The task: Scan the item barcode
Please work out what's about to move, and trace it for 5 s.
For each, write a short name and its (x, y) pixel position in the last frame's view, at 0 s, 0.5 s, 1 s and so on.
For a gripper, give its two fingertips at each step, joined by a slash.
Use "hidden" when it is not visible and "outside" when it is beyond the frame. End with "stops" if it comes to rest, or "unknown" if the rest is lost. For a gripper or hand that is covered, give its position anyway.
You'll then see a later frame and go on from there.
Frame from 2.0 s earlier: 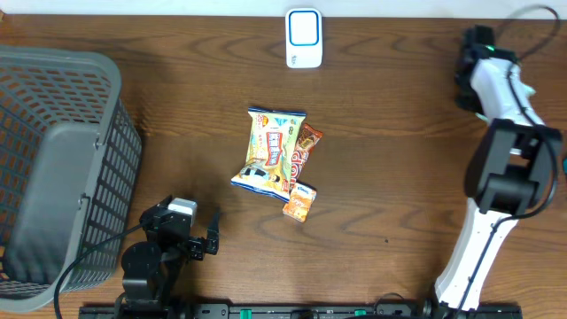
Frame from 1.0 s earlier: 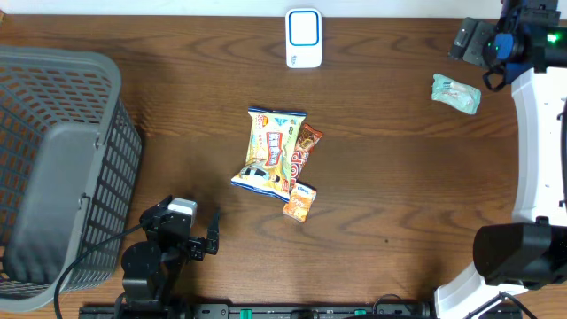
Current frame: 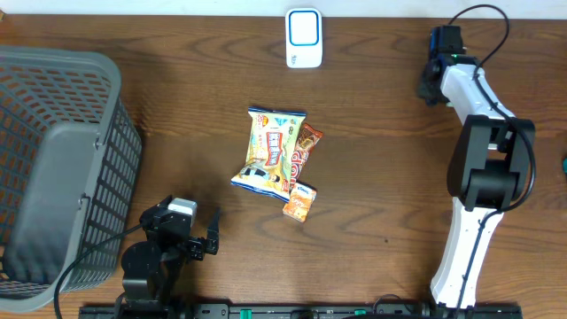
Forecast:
small orange tissue pack: (299, 202) (299, 202) (299, 202) (299, 202) (299, 202) (299, 204) (299, 206) (310, 189) (309, 172) (299, 165) (301, 156)
robot's right gripper: (448, 91)/(448, 91) (533, 131)/(533, 131) (504, 90)/(507, 94) (356, 111)/(369, 116) (290, 184)/(316, 167) (291, 202)/(302, 178) (296, 202)/(300, 194) (309, 180)/(309, 180) (313, 165)/(313, 165) (305, 161)/(305, 161) (305, 154)/(305, 154)

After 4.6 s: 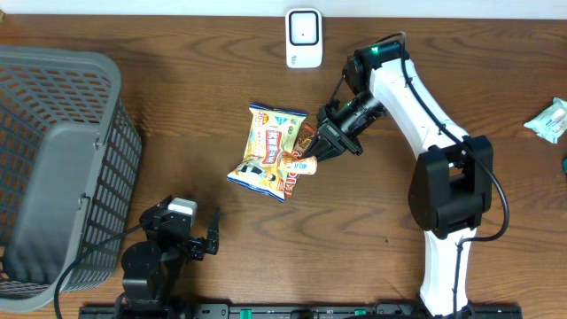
small orange tissue pack: (299, 165) (301, 153) (337, 38) (326, 6) (305, 6) (309, 13) (335, 12) hidden (548, 147) stops
robot's right gripper: (305, 161)/(305, 161) (308, 144)/(308, 144) (353, 33)/(353, 33) outside (310, 3)/(310, 3) (303, 21)/(303, 21) (439, 34)/(439, 34) (547, 142)/(547, 142) (550, 130)/outside (496, 62)/(530, 93) (299, 94)/(320, 96)

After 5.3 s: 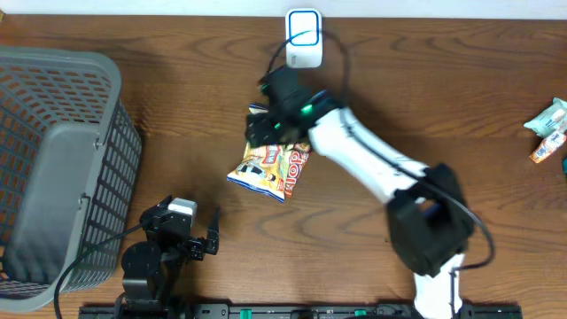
yellow snack bag with blue edges: (268, 151) (272, 149) (287, 149) (333, 151) (339, 156) (345, 160) (350, 163) (351, 162) (353, 156) (351, 153) (339, 179)
red Top chocolate bar: (299, 160) (299, 160) (299, 160) (299, 160) (299, 160) (299, 160) (299, 160) (299, 160) (299, 160) (298, 162) (278, 188)
robot's right gripper: (249, 134)/(281, 132) (269, 141)/(273, 141) (295, 140)/(295, 140) (341, 155)/(341, 155) (339, 151)/(339, 151) (347, 137)/(347, 137) (335, 135)/(370, 118) (324, 167)/(359, 150) (328, 164)/(361, 150) (337, 165)/(337, 165) (312, 173)/(312, 173)

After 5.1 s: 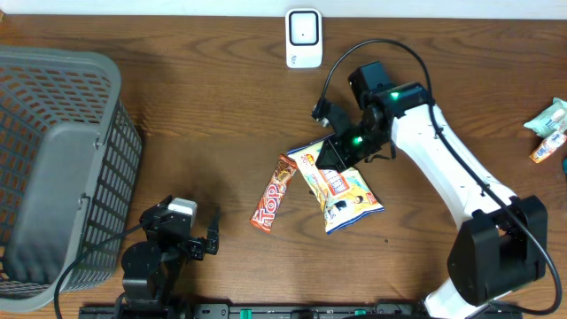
yellow snack bag with blue edges: (337, 184) (338, 183) (339, 182) (335, 180) (317, 177) (304, 171) (302, 167) (305, 164) (338, 116) (342, 66) (345, 44)
robot's right gripper: (316, 166)/(317, 166) (303, 201)/(336, 176) (315, 198)/(346, 178) (327, 191)/(328, 190) (309, 187)/(309, 187) (292, 188)/(291, 187) (297, 181)/(297, 180) (296, 172)/(296, 171) (331, 120)/(332, 119) (343, 56)/(344, 55) (339, 30)/(340, 29)

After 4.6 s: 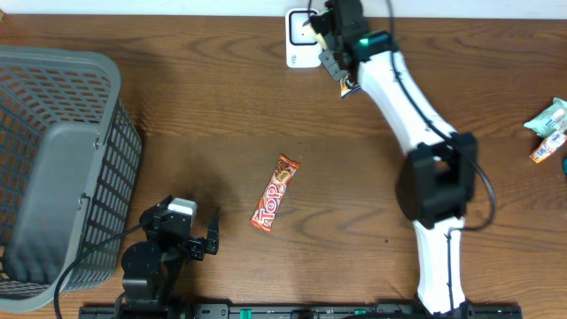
small orange tissue pack: (548, 147) (548, 147) (548, 147) (548, 147) (548, 147) (548, 147) (553, 159) stops
yellow snack bag with blue edges: (341, 56) (347, 41) (351, 34) (376, 62) (434, 91) (482, 118) (518, 131) (510, 124) stops
robot's right gripper: (341, 53)/(342, 52) (340, 22)/(340, 21) (338, 36)/(339, 35) (367, 74)/(368, 73) (444, 102)/(445, 103) (485, 132)/(487, 132) (531, 147)/(553, 156) (507, 53)/(549, 81) (314, 70)/(351, 81) (258, 168)/(290, 175) (259, 182)/(282, 191)

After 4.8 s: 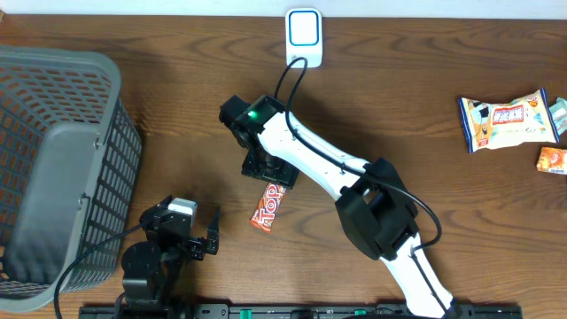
red Top chocolate bar: (275, 193) (273, 201) (276, 207) (272, 187) (267, 153) (273, 153) (281, 175) (286, 188) stops
robot's right gripper: (261, 177)/(287, 186) (260, 187)/(276, 195) (280, 214)/(280, 214) (272, 180)/(272, 180) (264, 145)/(264, 145) (263, 152)/(263, 152) (287, 176)/(304, 164) (281, 164)/(308, 146) (302, 154)/(349, 129) (278, 172)/(299, 155) (271, 192)/(275, 187)

